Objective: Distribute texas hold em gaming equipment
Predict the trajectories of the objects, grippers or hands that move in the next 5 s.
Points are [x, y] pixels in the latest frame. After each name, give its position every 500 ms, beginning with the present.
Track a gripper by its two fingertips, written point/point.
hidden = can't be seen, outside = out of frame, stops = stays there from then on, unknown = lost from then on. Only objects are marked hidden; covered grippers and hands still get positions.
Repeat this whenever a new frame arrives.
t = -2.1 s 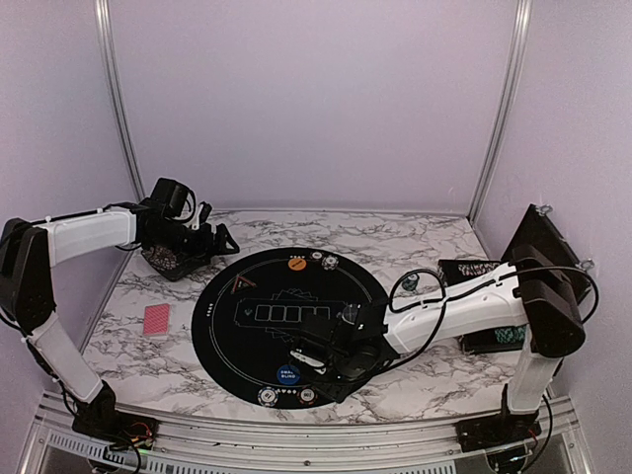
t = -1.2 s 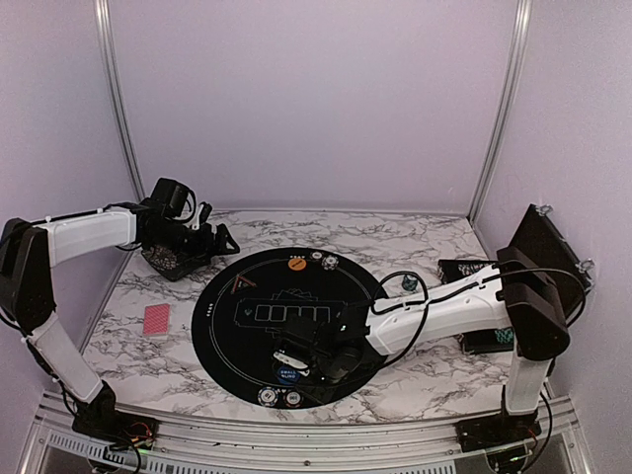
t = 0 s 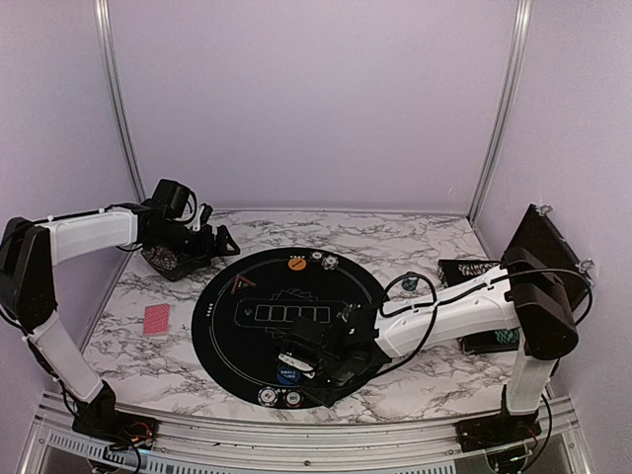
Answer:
right gripper: [309, 397]/[322, 382] [310, 397]/[323, 382] [310, 397]/[324, 382] [310, 397]/[325, 381] [309, 398]/[326, 380] [311, 396]/[331, 376] [345, 369]/[364, 349] [384, 320]/[406, 307] [406, 276]/[432, 271] [402, 272]/[428, 267] [403, 272]/[427, 267]

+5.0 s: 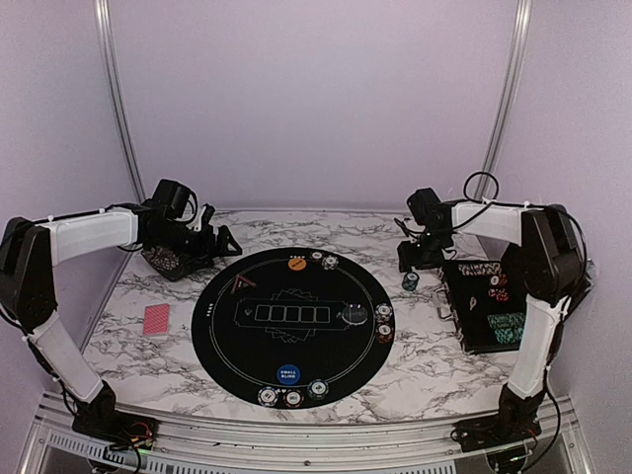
green poker chip stack: [411, 279] [411, 279] [411, 279] [411, 279] [411, 279] [411, 279] [411, 279] [411, 278] [403, 267] [372, 264] [349, 270]
right gripper: [403, 272]/[428, 267] [402, 279]/[422, 275] [403, 279]/[420, 276] [403, 280]/[420, 277] [403, 281]/[419, 278] [403, 281]/[419, 278] [403, 281]/[419, 278] [403, 280]/[419, 277] [395, 269]/[410, 266] [366, 265]/[380, 263] [342, 271]/[357, 269]

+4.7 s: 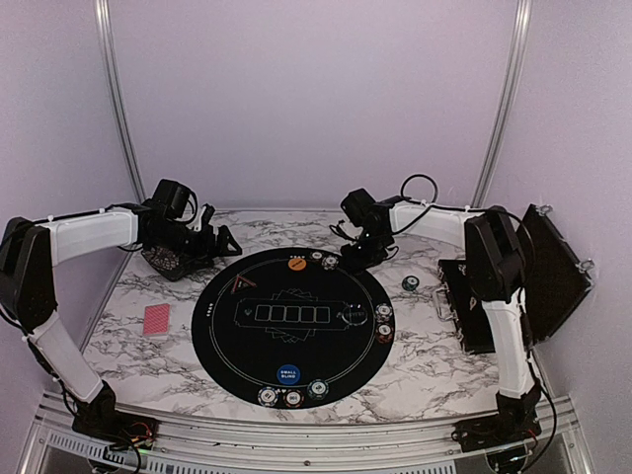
right gripper: [346, 270]/[360, 268] [339, 272]/[354, 270] [337, 274]/[352, 272] [337, 274]/[352, 272] [334, 273]/[354, 271] [335, 270]/[357, 268] [355, 270]/[379, 266] [388, 280]/[413, 274] [401, 286]/[425, 281] [400, 289]/[423, 284] [401, 288]/[421, 284]

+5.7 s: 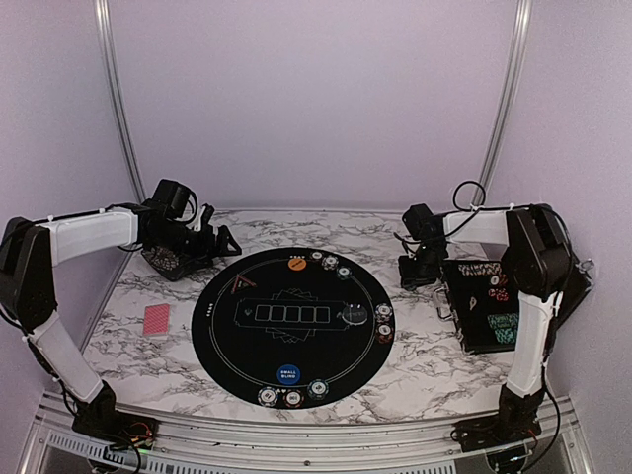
green poker chip stack: [410, 283] [407, 282] [403, 282] [396, 282] [388, 286] [382, 289] [380, 292] stops
right gripper: [402, 286]/[418, 283] [399, 284]/[415, 281] [396, 284]/[411, 281] [389, 284]/[404, 281] [381, 288]/[396, 285] [375, 291]/[390, 288] [372, 294]/[387, 291] stops

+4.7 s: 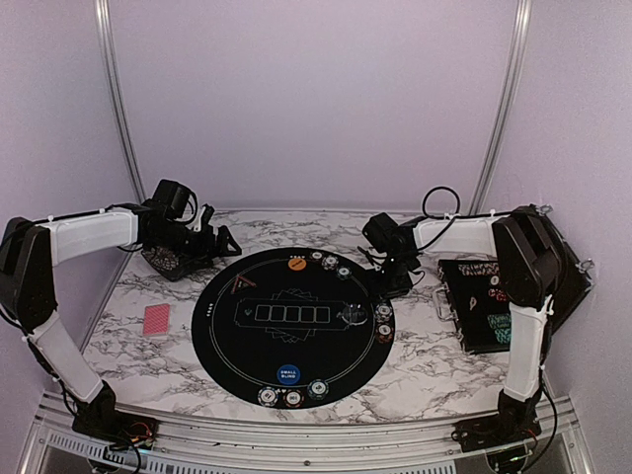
left gripper: [213, 264]/[242, 253] [213, 264]/[242, 253] [213, 264]/[242, 253] [213, 264]/[242, 253] [209, 263]/[239, 252] [181, 267]/[214, 256] [132, 296]/[171, 287] [126, 313]/[167, 305] [132, 323]/[171, 318] [135, 326]/[170, 322] [140, 324]/[169, 322]
right gripper: [370, 298]/[389, 294] [367, 294]/[391, 291] [366, 290]/[390, 287] [365, 287]/[388, 284] [362, 274]/[381, 271] [363, 239]/[355, 225] [373, 233]/[360, 213] [381, 221]/[362, 200] stops

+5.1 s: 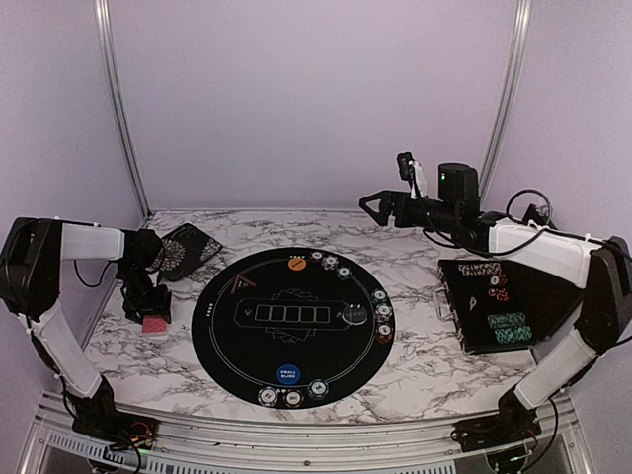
red-backed card deck: [155, 319] [156, 319] [157, 319] [168, 311] [190, 304] [204, 302] [213, 306] [223, 311] [225, 310] stops
left gripper: [140, 324]/[169, 322] [141, 324]/[170, 322] [142, 323]/[172, 323] [152, 313]/[183, 316] [175, 300]/[204, 308] [190, 297]/[217, 307] [201, 300]/[226, 312] [212, 303]/[235, 317] stops
right gripper: [378, 223]/[358, 202] [374, 226]/[355, 206] [368, 229]/[349, 212] [351, 239]/[331, 227] [334, 252]/[315, 243] [319, 259]/[301, 249] [296, 275]/[281, 262] [273, 291]/[261, 276] [258, 296]/[248, 281] [243, 300]/[235, 286] [239, 301]/[232, 289]

